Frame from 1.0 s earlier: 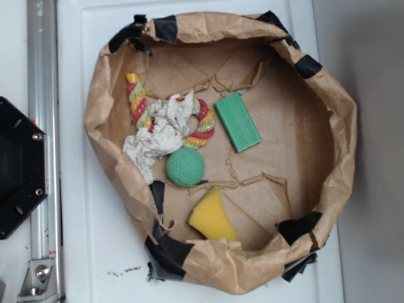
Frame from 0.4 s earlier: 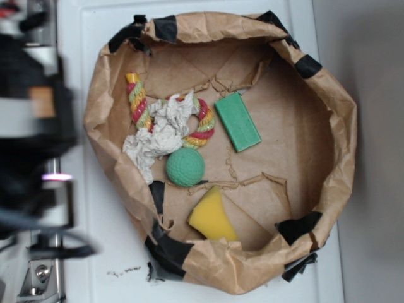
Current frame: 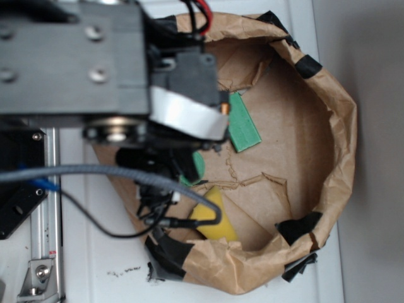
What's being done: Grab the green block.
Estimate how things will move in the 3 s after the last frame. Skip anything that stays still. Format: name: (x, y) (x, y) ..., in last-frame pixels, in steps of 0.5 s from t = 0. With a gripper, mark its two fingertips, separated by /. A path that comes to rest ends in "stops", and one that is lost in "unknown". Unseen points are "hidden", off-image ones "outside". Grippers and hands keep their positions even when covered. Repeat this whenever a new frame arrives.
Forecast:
green block: (238, 122) hidden (238, 122) (238, 122) (238, 122) (226, 113) (228, 102)
green ball: (186, 167) hidden (186, 167) (191, 166) (197, 165) (195, 162) (189, 168)
multicolored twisted rope: hidden hidden (169, 114) (169, 112) (170, 110) (159, 107) (160, 112)
robot gripper: (169, 88)/(165, 144) (198, 97)/(186, 148) (170, 73)/(157, 119) (196, 78)/(183, 123) (221, 83)/(210, 128) (203, 80)/(194, 124) (198, 78)/(194, 125)

